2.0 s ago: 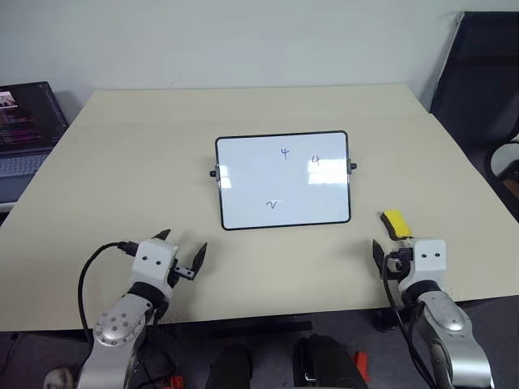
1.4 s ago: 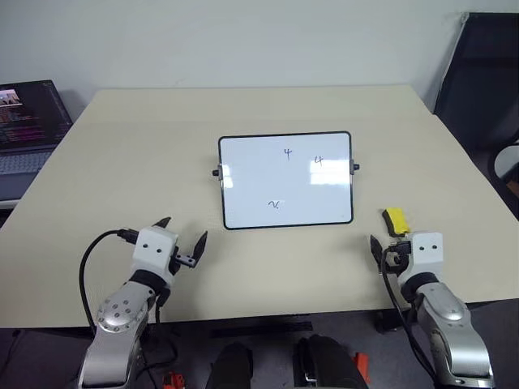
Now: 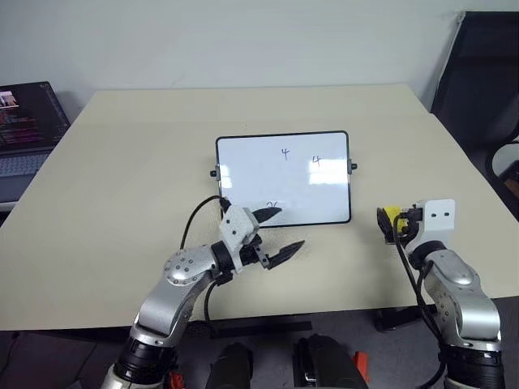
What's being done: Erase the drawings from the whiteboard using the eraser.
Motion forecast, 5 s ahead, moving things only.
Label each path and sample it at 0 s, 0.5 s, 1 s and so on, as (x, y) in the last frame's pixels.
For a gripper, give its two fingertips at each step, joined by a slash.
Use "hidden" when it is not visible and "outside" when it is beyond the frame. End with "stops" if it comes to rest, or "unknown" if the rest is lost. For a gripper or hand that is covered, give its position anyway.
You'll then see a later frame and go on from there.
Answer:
yellow and black eraser: (395, 224) (395, 224) (395, 224) (395, 224) (400, 221) (393, 213) (378, 197) (355, 175) (329, 166) (317, 162) (326, 178)
left gripper: (282, 209)/(305, 241) (303, 215)/(320, 253) (304, 217)/(320, 255) (304, 218)/(319, 257) (303, 216)/(319, 254) (294, 206)/(315, 240) (280, 197)/(304, 224) (276, 192)/(302, 216) (279, 190)/(305, 213) stops
right gripper: (378, 207)/(422, 208) (374, 211)/(417, 212) (374, 214)/(416, 215) (375, 215)/(415, 216) (387, 217)/(406, 215) (381, 209)/(401, 207) (366, 195)/(386, 193) (344, 176)/(363, 172) (319, 168)/(338, 164) (307, 165)/(326, 160) (317, 182)/(335, 175)

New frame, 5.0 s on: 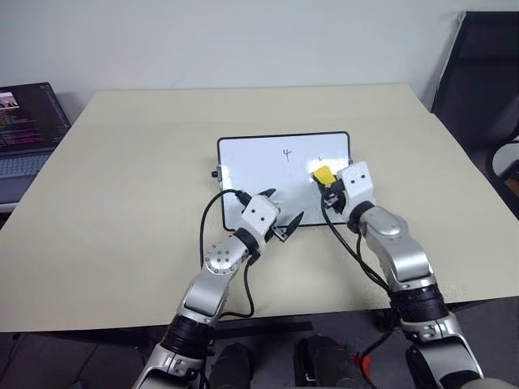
yellow and black eraser: (326, 178) (321, 169) (321, 171) (324, 176) (321, 172) (318, 168) (308, 163) (307, 160) (306, 157) (312, 156) (321, 173)
left gripper: (277, 189)/(304, 211) (277, 186)/(305, 210) (275, 187)/(303, 210) (268, 186)/(296, 207) (256, 184)/(285, 203) (245, 182)/(275, 199) (244, 182)/(274, 200) (246, 182)/(276, 200) (248, 183)/(278, 201) (246, 188)/(276, 206) (244, 197)/(274, 215)
right gripper: (317, 182)/(335, 175) (312, 173)/(330, 166) (312, 175)/(330, 167) (315, 180)/(333, 172) (312, 176)/(329, 168) (309, 173)/(325, 163) (300, 168)/(316, 158) (299, 165)/(315, 155) (298, 162)/(314, 153) (303, 160)/(320, 151) (311, 177)/(327, 167)

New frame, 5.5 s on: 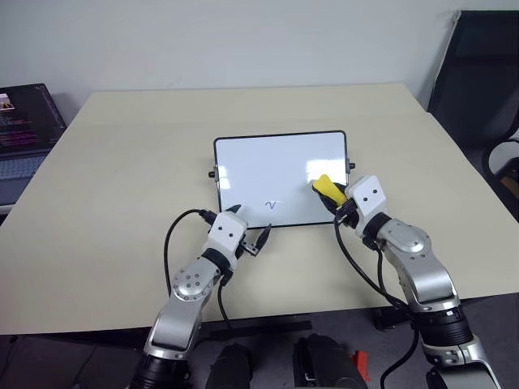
yellow and black eraser: (329, 190) (318, 193) (291, 204) (270, 197) (270, 195) (269, 193) (274, 201) (290, 211) (308, 213) (322, 196) (355, 190)
left gripper: (241, 205)/(271, 224) (237, 218)/(267, 236) (233, 221)/(264, 238) (233, 214)/(264, 232) (233, 213)/(264, 231) (233, 211)/(264, 229) (229, 211)/(260, 229) (231, 212)/(263, 230) (235, 209)/(266, 229) (240, 206)/(270, 225) (264, 202)/(290, 226)
right gripper: (319, 194)/(335, 183) (307, 197)/(322, 184) (282, 209)/(290, 194) (263, 203)/(271, 188) (262, 200)/(271, 186) (262, 198)/(271, 183) (267, 207)/(275, 192) (285, 216)/(293, 202) (301, 219)/(310, 205) (313, 200)/(325, 188) (345, 195)/(361, 183)

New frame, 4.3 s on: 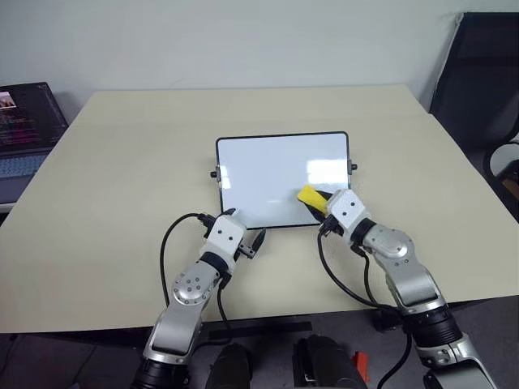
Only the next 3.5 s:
yellow and black eraser: (314, 199) (334, 192) (385, 188) (395, 199) (397, 213) (398, 216) stops
left gripper: (235, 208)/(266, 228) (247, 203)/(277, 222) (289, 202)/(311, 232) (308, 219)/(321, 254) (307, 224)/(318, 259) (306, 224)/(317, 259) (297, 217)/(311, 251) (238, 198)/(265, 217)
right gripper: (304, 203)/(316, 190) (325, 196)/(338, 183) (375, 193)/(394, 184) (383, 202)/(402, 193) (386, 214)/(405, 207) (383, 216)/(414, 210) (384, 211)/(422, 205) (385, 207)/(428, 207)

